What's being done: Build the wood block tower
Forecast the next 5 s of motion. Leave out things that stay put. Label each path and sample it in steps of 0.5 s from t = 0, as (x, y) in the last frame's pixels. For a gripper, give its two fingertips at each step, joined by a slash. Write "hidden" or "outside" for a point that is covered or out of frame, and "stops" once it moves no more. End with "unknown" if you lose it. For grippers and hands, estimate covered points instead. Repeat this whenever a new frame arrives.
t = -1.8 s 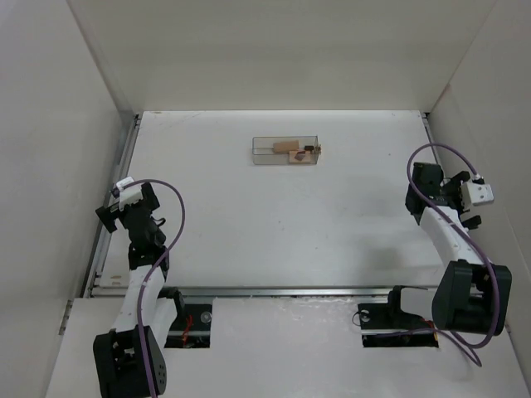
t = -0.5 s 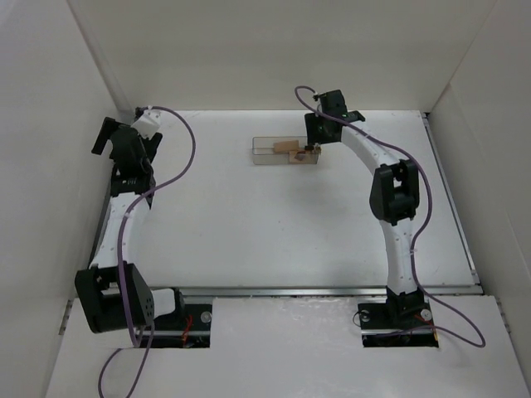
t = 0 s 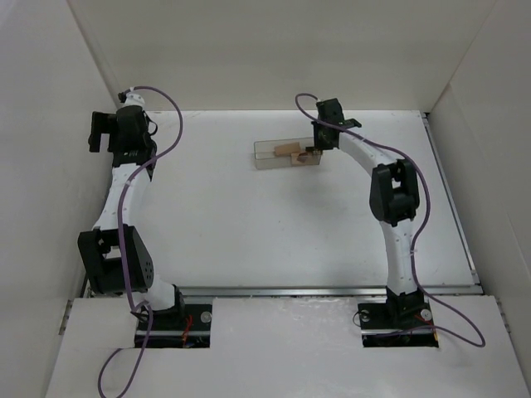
clear plastic box: (288, 154) (295, 176) (295, 179) (294, 183) (320, 173) (344, 163) (325, 172) (326, 173) (327, 173) (333, 171) (342, 172)
long light wood block: (287, 149) (297, 172) (298, 177) (299, 181) hidden hidden (326, 171) (331, 180) (333, 184) (336, 185) hidden
short light wood block: (302, 160) (309, 187) (306, 192) (303, 196) hidden hidden hidden (329, 189) (329, 189) (331, 190) (326, 189)
short light wood block: (308, 159) (314, 189) (311, 194) (308, 199) hidden hidden hidden (336, 189) (336, 189) (340, 190) (336, 192)
small dark brown block: (309, 150) (315, 181) (315, 189) (314, 197) hidden hidden hidden (315, 197) stops
small reddish-brown block: (303, 158) (309, 186) (306, 193) (303, 201) (323, 196) (344, 189) hidden (330, 197) (330, 197) (330, 198) (322, 201)
robot's left gripper: (90, 140)/(124, 142) (102, 143)/(136, 143) (113, 132)/(148, 133) (114, 125)/(150, 126) (110, 132)/(146, 133) (105, 133)/(141, 132) (106, 135)/(142, 134) (107, 136)/(142, 136) (107, 138)/(143, 137) (107, 139)/(142, 138) (105, 142)/(140, 141)
robot's right gripper: (319, 148)/(319, 148) (316, 183)/(329, 183) (312, 175)/(328, 168) (313, 189)/(316, 187) (325, 184)/(325, 184) (350, 175)/(350, 175) (311, 191)/(329, 177) (324, 170)/(350, 165) (321, 179)/(340, 177) (327, 178)/(344, 175) (334, 181)/(348, 174)

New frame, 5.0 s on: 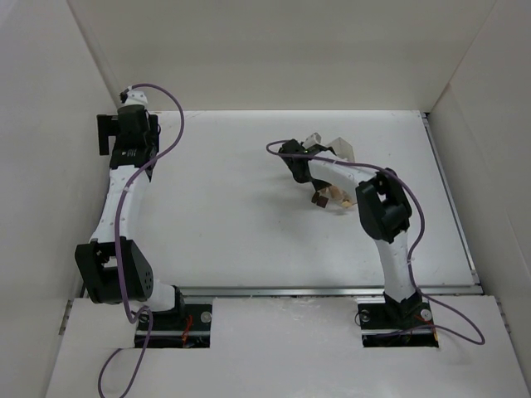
clear plastic box: (342, 172) (373, 165) (361, 166) (373, 166) (381, 167) stops
long light wood block: hidden (329, 168) (329, 168) (329, 168) (329, 168) (329, 168) (329, 168) (324, 169) (323, 170) (324, 170) (305, 178)
short light wood block: (325, 189) (317, 182) stops
robot's left gripper: (105, 142)/(140, 141) (106, 142)/(141, 141) (108, 146)/(142, 143) (107, 146)/(142, 143) (112, 145)/(146, 143) (116, 119)/(153, 118) (124, 129)/(161, 130) (128, 129)/(163, 132) (155, 125)/(186, 136) (156, 127)/(187, 138) (164, 133)/(191, 146)
robot's right gripper: (334, 182)/(348, 174) (363, 167)/(381, 170) (364, 170)/(371, 179) (378, 165)/(390, 178) (391, 171)/(410, 186) (342, 150)/(368, 151) (323, 171)/(341, 169) (326, 163)/(326, 163) (316, 159)/(329, 157) (318, 170)/(325, 169) (307, 159)/(314, 154)

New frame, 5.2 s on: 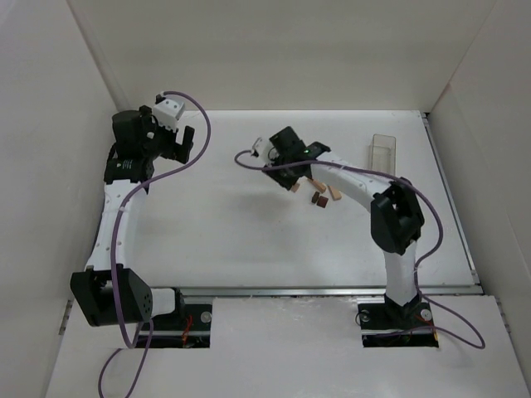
long light wood block: (291, 183) (279, 200) (274, 206) (272, 205) (272, 205) (272, 204) hidden hidden (272, 203) stops
robot's left gripper: (165, 129)/(192, 143) (161, 128)/(189, 141) (160, 130)/(189, 142) (158, 130)/(188, 142) (158, 129)/(187, 142) (157, 129)/(187, 142) (157, 131)/(187, 144) (156, 131)/(186, 144) (153, 134)/(184, 142) stops
robot's right gripper: (283, 183)/(288, 177) (277, 208)/(277, 200) (273, 210)/(273, 203) (271, 210)/(271, 202) (270, 210)/(271, 200) (271, 209)/(272, 196) (280, 208)/(282, 195) (279, 209)/(281, 195) (310, 152)/(320, 147) (312, 181)/(318, 177) (309, 183)/(315, 180)

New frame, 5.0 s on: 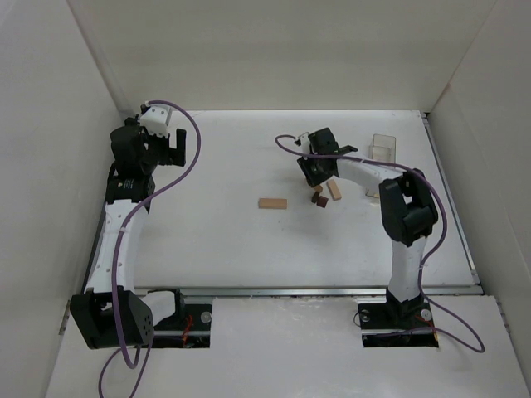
short light wood block: (314, 183) (310, 184) (309, 173) (286, 135) (276, 145) (274, 147) (274, 150) (273, 150) (267, 157) (244, 178) (248, 182)
robot's left gripper: (153, 136)/(184, 143) (158, 136)/(189, 145) (169, 140)/(195, 150) (209, 107)/(234, 121) (254, 123)/(275, 135) (261, 139)/(277, 146) (264, 139)/(275, 145) (268, 141)/(274, 144) (265, 148)/(270, 152) (244, 171)/(247, 177) (249, 178)/(251, 185)
robot's right gripper: (309, 184)/(315, 180) (309, 183)/(310, 182) (308, 171)/(310, 170) (287, 135)/(289, 133) (275, 145)/(277, 143) (274, 148)/(276, 147) (272, 150)/(274, 149) (271, 151)/(273, 150) (261, 163)/(277, 152) (281, 184)/(303, 169) (292, 181)/(312, 174)

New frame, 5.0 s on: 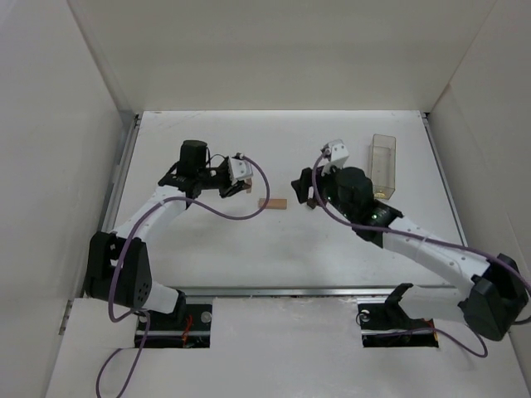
short light wood block: (248, 182) (252, 183) (254, 194) (258, 205) (261, 183) (268, 179) (274, 179) (281, 179) (281, 174) (281, 170) (280, 167)
robot's left gripper: (249, 178)/(251, 185) (254, 179)/(255, 185) (254, 187)/(254, 193) (260, 197)/(259, 202) (261, 180)/(263, 186) (273, 173)/(274, 179) (276, 162)/(276, 169) (281, 172)/(280, 178) (282, 166)/(281, 173) stops
robot's right gripper: (291, 181)/(312, 174) (266, 176)/(279, 172) (284, 180)/(297, 178) (289, 181)/(301, 179) (286, 180)/(298, 178) (278, 182)/(292, 177) (283, 197)/(293, 174) (281, 189)/(287, 172) (280, 184)/(282, 178) (279, 181)/(281, 175) (277, 179)/(279, 172)

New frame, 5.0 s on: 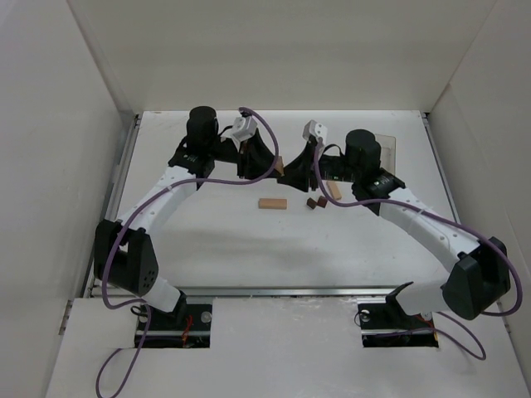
short light wood block: (280, 167) (280, 165) (271, 163) (270, 163) (270, 163) (269, 163) (267, 168) (256, 188) (256, 192) stops
robot's left gripper: (284, 167)/(282, 174) (283, 164)/(283, 170) (271, 160)/(273, 166) (269, 160)/(272, 166) (269, 160)/(271, 166) (268, 160)/(271, 166) (249, 164)/(264, 190) (188, 170)/(220, 175) (177, 181)/(210, 182) stops
robot's right gripper: (277, 179)/(279, 172) (277, 179)/(283, 164) (278, 165)/(286, 157) (265, 155)/(275, 150) (264, 158)/(272, 155) (264, 155)/(268, 153) (270, 156)/(273, 155) (257, 179)/(260, 179) (257, 183)/(260, 183) (255, 183)/(258, 183) (257, 187)/(261, 187)

